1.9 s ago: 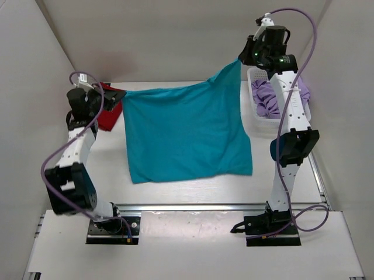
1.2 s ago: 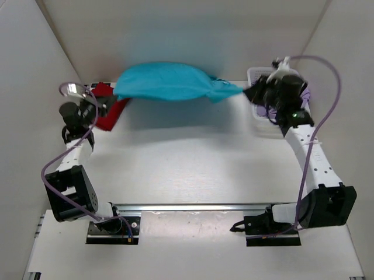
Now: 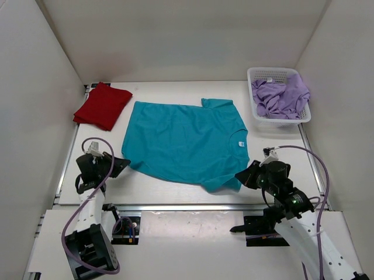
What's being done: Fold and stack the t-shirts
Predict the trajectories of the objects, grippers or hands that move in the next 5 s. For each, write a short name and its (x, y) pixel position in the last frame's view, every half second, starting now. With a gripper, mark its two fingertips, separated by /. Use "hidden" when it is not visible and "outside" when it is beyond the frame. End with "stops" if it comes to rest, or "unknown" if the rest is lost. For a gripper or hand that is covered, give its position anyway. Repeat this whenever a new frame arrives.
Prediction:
teal t-shirt: (189, 143) (183, 117) (208, 110) (197, 100) (190, 54) (190, 101) (188, 128) (187, 132) (187, 127) (186, 125) (186, 124)
robot's left gripper: (129, 161)/(129, 161) (112, 81)/(112, 81) (108, 74)/(108, 74) (130, 75)/(130, 75) (107, 49)/(107, 49) (123, 127)/(123, 127) (124, 159)/(124, 159) (130, 160)/(130, 160) (124, 144)/(124, 144) (123, 136)/(123, 136) (118, 137)/(120, 132)
robot's right gripper: (236, 175)/(237, 175) (269, 78)/(271, 78) (277, 20)/(280, 20) (254, 46)/(256, 46) (269, 17)/(270, 17) (238, 135)/(240, 135) (242, 168)/(243, 169) (242, 167)/(243, 168) (242, 129)/(244, 130) (237, 119)/(239, 120) (232, 109)/(236, 111)

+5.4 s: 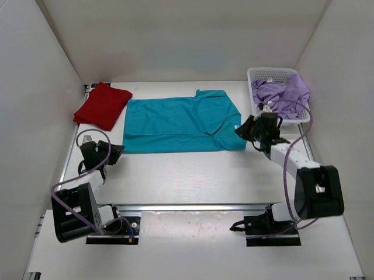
teal t-shirt: (186, 124) (186, 124) (186, 124) (188, 126) (190, 129) (191, 130) (187, 136) (185, 141) stops
robot's left gripper: (121, 150)/(123, 146) (125, 155)/(126, 153) (126, 151)/(126, 151) (123, 153)/(123, 153) (122, 158)/(125, 153) (126, 147)/(126, 146) (117, 155)/(117, 155) (112, 168)/(118, 161) (143, 159)/(145, 158) (150, 162)/(152, 160) (157, 164)/(159, 163)
robot's right gripper: (235, 130)/(237, 131) (241, 147)/(247, 150) (244, 144)/(245, 145) (247, 152)/(248, 153) (248, 162)/(249, 163) (246, 163)/(248, 164) (247, 166)/(248, 167) (246, 167)/(251, 171) (221, 157)/(223, 158) (213, 156)/(214, 156) (202, 141)/(204, 141)

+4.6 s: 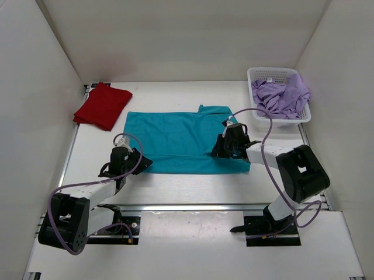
robot's left gripper: (150, 162)/(152, 161) (162, 164)/(164, 163) (170, 160)/(172, 160) (171, 160)/(173, 160) (170, 160)/(173, 159) (169, 159)/(171, 158) (168, 160)/(171, 159) (168, 161)/(171, 160) (167, 158)/(169, 157) (164, 157)/(166, 156) (196, 162)/(198, 162)
robot's right gripper: (211, 154)/(212, 154) (204, 137)/(205, 137) (219, 96)/(224, 97) (221, 105)/(226, 106) (220, 104)/(221, 104) (221, 99)/(227, 100) (223, 107)/(229, 108) (221, 108)/(223, 108) (223, 92)/(226, 92) (227, 105)/(232, 106) (224, 105)/(231, 106)

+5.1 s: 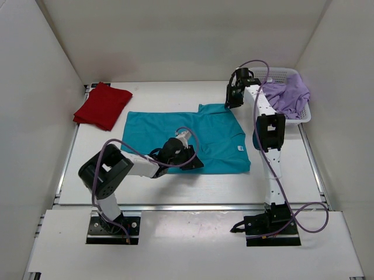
teal t-shirt: (185, 141) (182, 143) (179, 153) (177, 154) stops
robot's left gripper: (201, 165)/(203, 165) (199, 170)/(201, 170) (193, 182)/(195, 181) (188, 179)/(190, 179) (187, 179)/(189, 178) (188, 179)/(190, 179) (188, 179)/(190, 179) (188, 179)/(190, 179) (187, 179)/(189, 179) (186, 178)/(188, 177) (183, 174)/(185, 173)
robot's right gripper: (225, 107)/(229, 108) (220, 112)/(222, 112) (224, 125)/(226, 125) (223, 131)/(229, 131) (219, 131)/(220, 131) (200, 122)/(209, 119) (229, 119)/(234, 119) (217, 119)/(223, 121) (221, 116)/(227, 119) (219, 114)/(220, 115) (224, 115)/(230, 117)

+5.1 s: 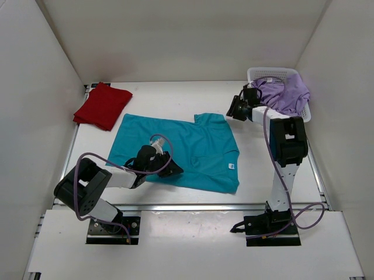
robot's left gripper: (181, 171)/(183, 170) (179, 168)/(181, 167) (179, 167)/(181, 166) (179, 167)/(181, 166) (178, 171)/(180, 170) (177, 169)/(179, 168) (172, 155)/(174, 154) (168, 156)/(170, 155) (170, 161)/(172, 159) (165, 158)/(167, 157) (164, 160)/(166, 158)
robot's right gripper: (226, 114)/(233, 116) (220, 113)/(225, 115) (217, 110)/(218, 110) (224, 114)/(225, 114) (218, 131)/(220, 131) (211, 108)/(214, 107) (223, 140)/(230, 140) (219, 133)/(224, 135) (198, 131)/(202, 130) (210, 135)/(213, 135) (201, 138)/(206, 139)

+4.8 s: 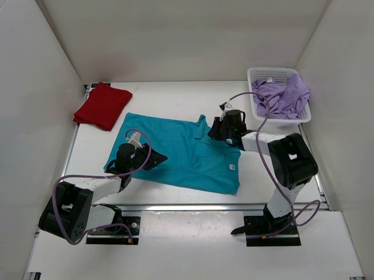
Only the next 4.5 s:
teal t-shirt: (175, 153) (175, 153) (175, 153) (175, 152) (176, 150) (189, 127) stops
robot's left gripper: (165, 159)/(167, 157) (164, 159)/(166, 158) (163, 159)/(166, 158) (163, 159)/(165, 157) (157, 145)/(159, 143) (139, 130)/(141, 128) (132, 102)/(136, 99) (126, 108)/(131, 105) (125, 109)/(131, 105) (132, 109)/(132, 109)
robot's right gripper: (207, 134)/(210, 134) (199, 136)/(204, 136) (198, 134)/(203, 134) (197, 135)/(199, 135) (213, 113)/(215, 113) (216, 101)/(218, 101) (221, 99)/(222, 99) (221, 97)/(222, 97) (219, 99)/(221, 99) (220, 100)/(222, 100)

